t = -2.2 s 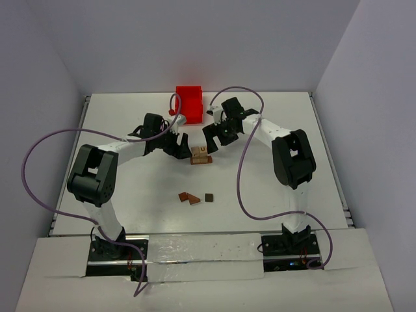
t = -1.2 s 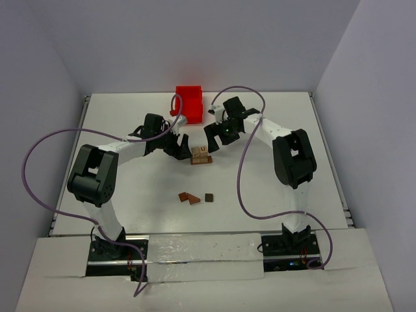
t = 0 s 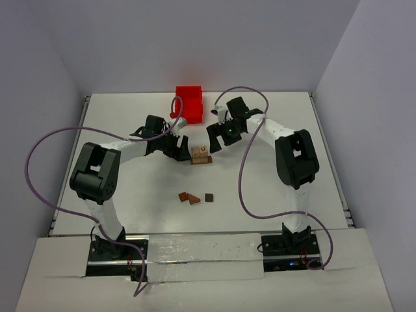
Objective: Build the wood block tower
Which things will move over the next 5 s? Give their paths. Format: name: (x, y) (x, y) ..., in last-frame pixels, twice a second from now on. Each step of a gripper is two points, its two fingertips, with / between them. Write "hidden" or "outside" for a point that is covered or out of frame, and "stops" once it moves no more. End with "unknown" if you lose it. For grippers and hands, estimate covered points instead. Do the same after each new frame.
robot's left gripper: (180, 151)/(191, 158) (180, 151)/(191, 158) (180, 151)/(191, 157) (180, 151)/(192, 158) (181, 152)/(192, 158) (181, 152)/(192, 158) (175, 150)/(186, 157) (168, 162)/(175, 176) (173, 188)/(177, 203) (180, 188)/(184, 201) (181, 191)/(183, 198)
robot's right gripper: (210, 152)/(224, 145) (208, 154)/(222, 146) (208, 154)/(222, 146) (208, 154)/(222, 146) (208, 154)/(222, 146) (208, 153)/(222, 146) (209, 154)/(223, 146) (224, 162)/(236, 150) (234, 179)/(241, 161) stops

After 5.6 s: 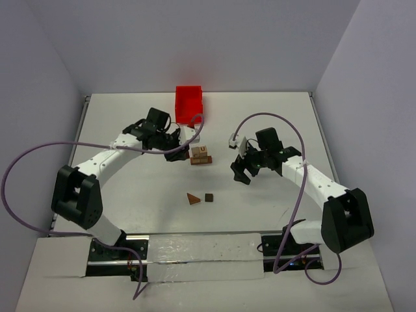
reddish-brown square block: (186, 155) (190, 147) (192, 147) (194, 148) stops
robot's left gripper: (185, 152)/(186, 158) (188, 146)/(190, 152) (191, 144)/(192, 150) (193, 146)/(194, 152) (194, 145)/(195, 152) (194, 145)/(195, 153) (194, 146)/(195, 152) (195, 146)/(196, 152) (196, 146)/(196, 152) (195, 144)/(197, 155) (185, 123)/(189, 135)
robot's right gripper: (234, 179)/(242, 163) (231, 176)/(240, 161) (231, 174)/(241, 159) (231, 174)/(241, 159) (231, 173)/(241, 158) (231, 173)/(241, 158) (231, 173)/(241, 158) (231, 174)/(241, 159) (231, 174)/(241, 159) (231, 174)/(241, 159) (225, 180)/(232, 164)

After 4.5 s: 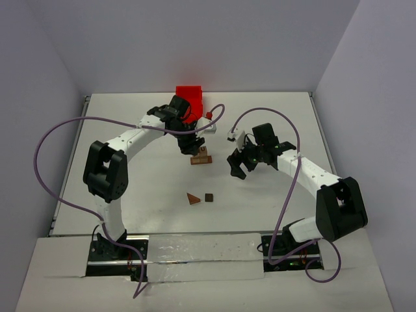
robot's left gripper: (195, 144)/(197, 155) (185, 123)/(189, 135) (170, 133)/(176, 144) (170, 134)/(176, 146) (170, 132)/(176, 144) (169, 131)/(175, 143) (172, 130)/(177, 142) (168, 126)/(176, 141) stops
robot's right gripper: (231, 174)/(241, 159) (225, 180)/(232, 164) (211, 208)/(213, 190) (208, 204)/(210, 187) (209, 203)/(210, 192) (212, 197)/(213, 190) (226, 157)/(226, 150) (216, 148)/(216, 141) (210, 151)/(209, 144) (207, 152)/(206, 145) (205, 152)/(205, 146)

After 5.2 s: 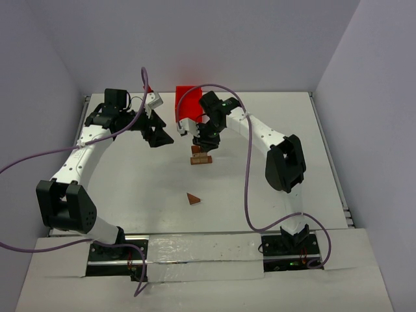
brown triangular block: (193, 199) (193, 199) (193, 199) (193, 199) (193, 199) (193, 199) (193, 199) (194, 198) (196, 198) (200, 194) (204, 190)
robot's left gripper: (166, 125)/(174, 140) (166, 125)/(174, 140) (166, 125)/(174, 140) (166, 125)/(173, 140) (168, 141)/(173, 159) (185, 184)/(181, 203) (195, 186)/(189, 204) (195, 193)/(191, 206) (195, 195)/(193, 202) (205, 185)/(203, 191) (205, 188)/(202, 192)
robot's right gripper: (205, 152)/(204, 145) (204, 151)/(204, 144) (204, 151)/(203, 143) (205, 156)/(202, 139) (222, 149)/(224, 129) (243, 167)/(250, 149) (242, 170)/(249, 152) (242, 170)/(248, 153) (242, 170)/(248, 153) (250, 174)/(253, 153) (227, 187)/(220, 165)

